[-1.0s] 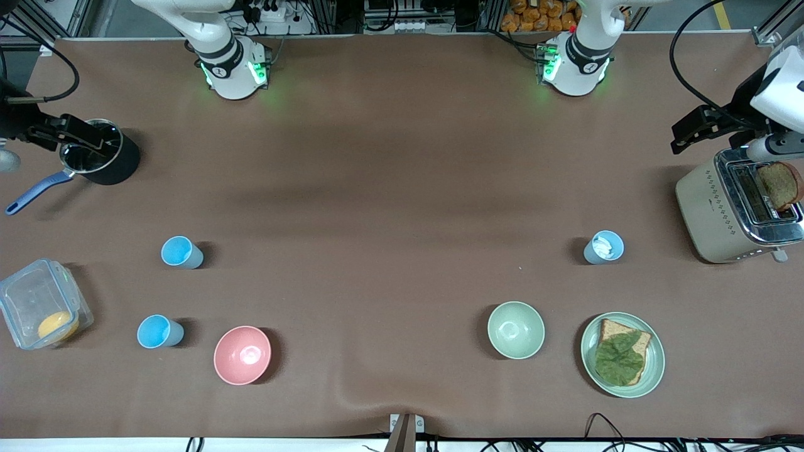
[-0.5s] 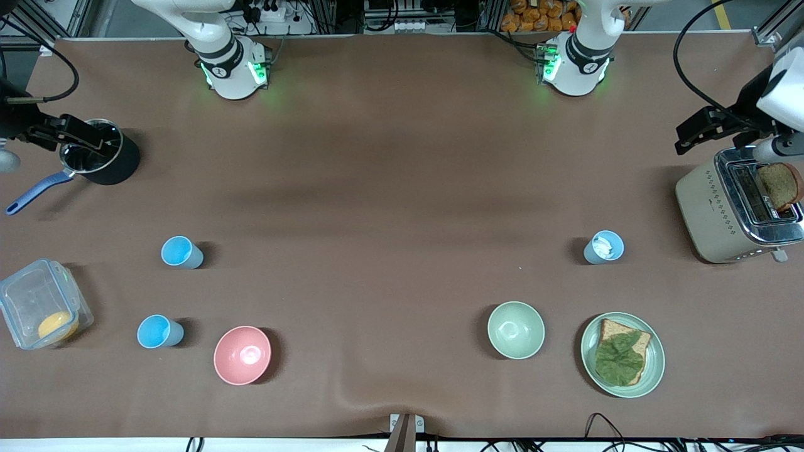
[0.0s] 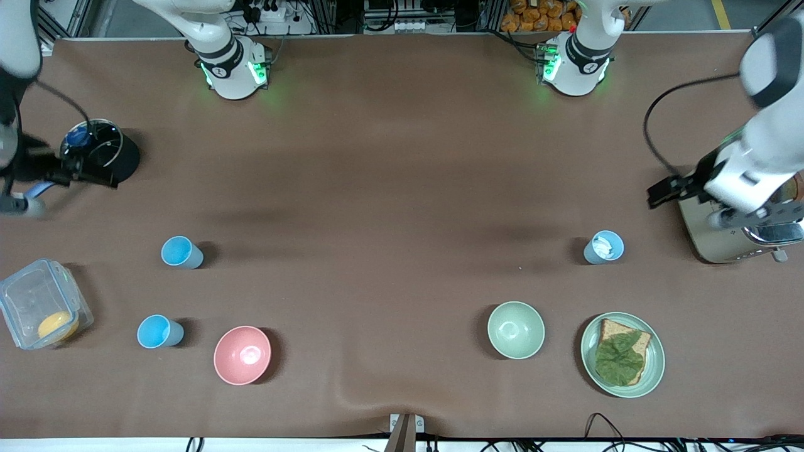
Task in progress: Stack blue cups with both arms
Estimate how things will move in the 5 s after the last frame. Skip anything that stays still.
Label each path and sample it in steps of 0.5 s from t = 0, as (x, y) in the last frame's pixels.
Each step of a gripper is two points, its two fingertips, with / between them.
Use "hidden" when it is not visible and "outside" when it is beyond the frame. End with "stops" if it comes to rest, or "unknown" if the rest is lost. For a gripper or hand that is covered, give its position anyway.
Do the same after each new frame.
blue cup: (182, 252) (182, 252) (182, 252) (182, 252) (181, 253) (173, 253) (192, 254) (229, 252) (258, 247) (279, 242) (305, 237)
pale blue cup with white inside: (604, 247) (604, 247) (604, 247) (587, 249) (519, 252) (457, 249) (425, 245) (405, 232) (396, 225) stops
robot's left gripper: (651, 207)/(695, 201) (615, 244)/(651, 239) (608, 252)/(637, 247) (605, 251)/(610, 251) (521, 253)/(522, 253) (454, 248)/(455, 248) (437, 248)/(438, 248) (415, 231)/(416, 231) (403, 225)/(420, 223) (464, 225)/(504, 212) (576, 210)/(622, 199)
robot's right gripper: (72, 184)/(116, 185) (104, 237)/(140, 237) (134, 245)/(167, 245) (147, 244)/(178, 245) (163, 249)/(176, 249) (163, 254)/(164, 254) (172, 259)/(174, 258) (219, 256)/(221, 256) (240, 251)/(242, 250) (251, 248)/(253, 248) (295, 238)/(297, 238)

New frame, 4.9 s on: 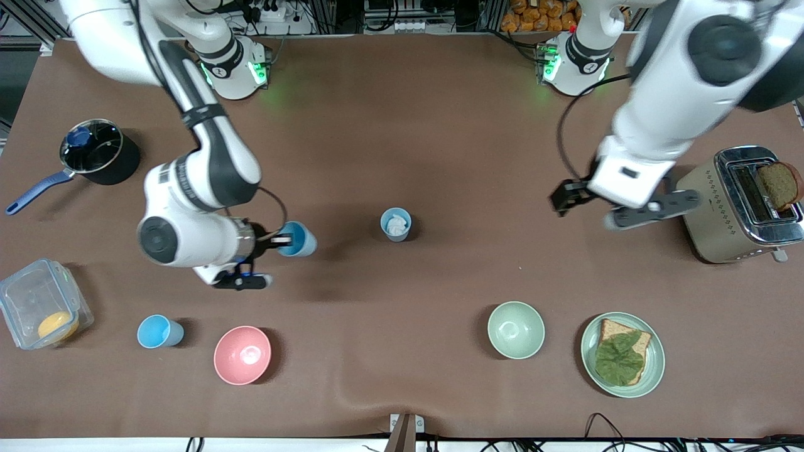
blue cup: (297, 239) (352, 229) (391, 221) stops
robot's left gripper: (562, 212)/(608, 200) (631, 195)/(682, 187) (654, 174)/(707, 165) (693, 157)/(750, 149) (697, 141)/(753, 133) (699, 135)/(755, 128) (702, 129)/(757, 125) (697, 122)/(752, 118) (696, 122)/(751, 119) (693, 128)/(748, 125) (685, 125)/(740, 124)
robot's right gripper: (285, 240)/(287, 240) (341, 229)/(342, 229) (377, 218)/(378, 218) (379, 217)/(381, 217) (383, 214)/(384, 214) (383, 212)/(388, 213) (357, 219)/(387, 225) (266, 233)/(302, 236) (155, 222)/(194, 219) (79, 177)/(124, 176) (68, 161)/(112, 167)

